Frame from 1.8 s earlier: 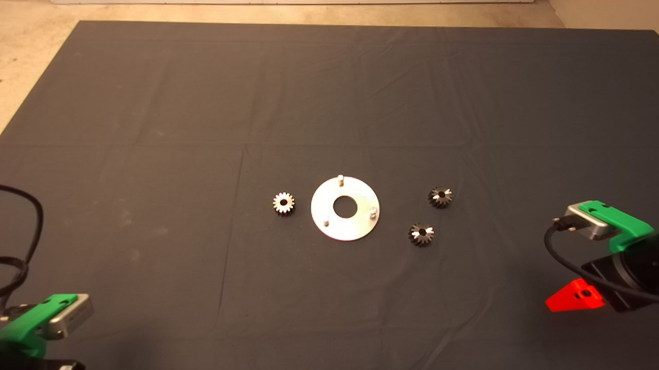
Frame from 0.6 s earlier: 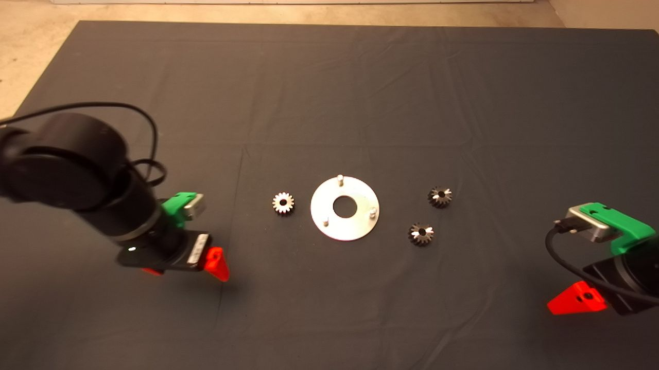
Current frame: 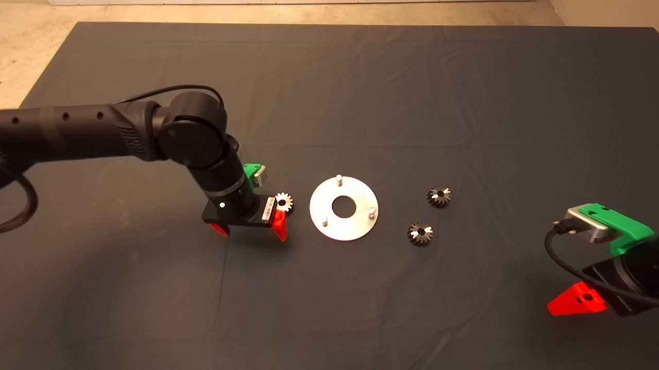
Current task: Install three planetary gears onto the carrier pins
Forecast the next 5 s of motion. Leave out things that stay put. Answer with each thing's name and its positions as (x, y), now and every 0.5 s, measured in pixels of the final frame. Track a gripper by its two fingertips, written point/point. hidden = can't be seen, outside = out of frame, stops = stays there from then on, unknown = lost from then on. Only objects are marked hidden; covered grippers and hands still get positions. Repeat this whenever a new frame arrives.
robot's left gripper: (230, 238)/(278, 239) (247, 220)/(292, 217) (266, 212)/(309, 211) (263, 207)/(305, 207) (267, 208)/(304, 209) (275, 208)/(308, 210) (277, 208)/(306, 209) (276, 206)/(302, 206) (278, 206)/(299, 206) (277, 207)/(297, 206) (285, 209)/(301, 208)

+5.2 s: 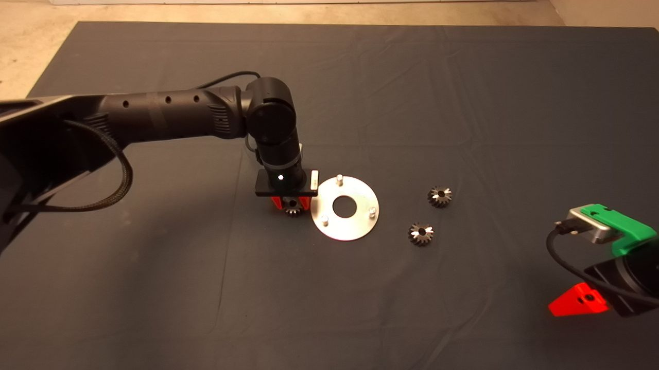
small steel gear: (292, 205) (286, 204) (284, 175) (297, 199) (312, 209) (321, 214) (320, 223) (323, 223) (328, 223) stops
robot's left gripper: (287, 209)/(303, 208) (281, 209)/(295, 209) (279, 182)/(295, 181) (292, 203)/(308, 202) (310, 212)/(327, 212) (316, 214)/(332, 214) (315, 225)/(331, 225) (319, 224)/(335, 224) (324, 225)/(339, 225) stops

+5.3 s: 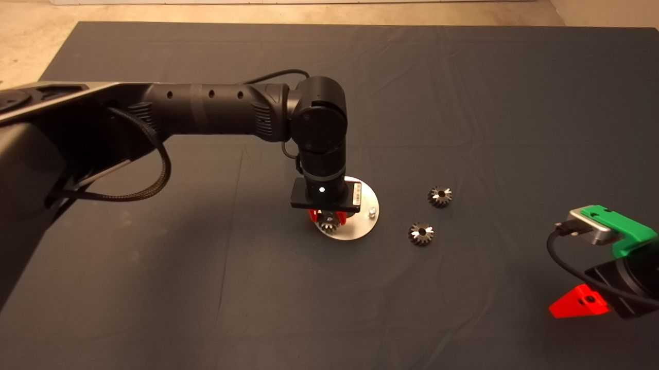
small steel gear: (329, 220) (327, 219) (325, 218) (323, 217) (321, 216) (319, 214) (317, 200) (318, 203) (318, 204) (320, 209) (320, 218)
robot's left gripper: (323, 220)/(338, 221) (320, 217)/(335, 218) (319, 216)/(334, 217) (319, 216)/(333, 217) (313, 215)/(328, 216) (313, 215)/(328, 216) (313, 203)/(327, 204) (313, 205)/(328, 206) (313, 205)/(328, 207) (315, 208)/(330, 210) (316, 219)/(331, 221)

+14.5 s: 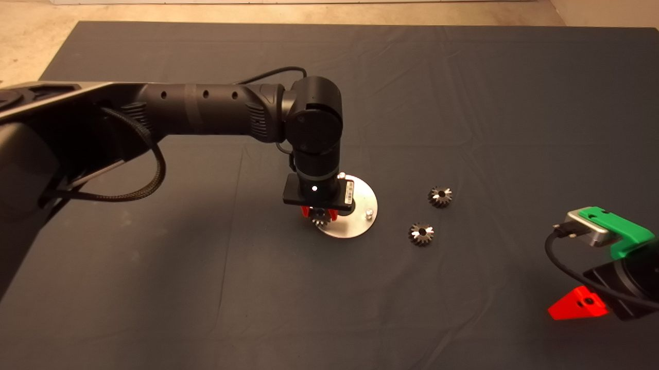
robot's left gripper: (316, 217)/(330, 218) (315, 217)/(330, 218) (315, 216)/(330, 217) (315, 216)/(330, 216) (315, 214)/(329, 215) (315, 214)/(329, 215) (313, 213)/(331, 215) (309, 212)/(331, 213) (271, 204)/(301, 206) (142, 281)/(187, 283) (82, 348)/(137, 349)
robot's right gripper: (558, 313)/(612, 296) (558, 313)/(611, 296) (557, 313)/(611, 296) (557, 313)/(611, 296) (557, 313)/(611, 296) (557, 313)/(611, 296) (557, 313)/(611, 296) (557, 313)/(611, 296) (529, 273)/(578, 258) (450, 217)/(488, 204) (432, 207)/(468, 192)

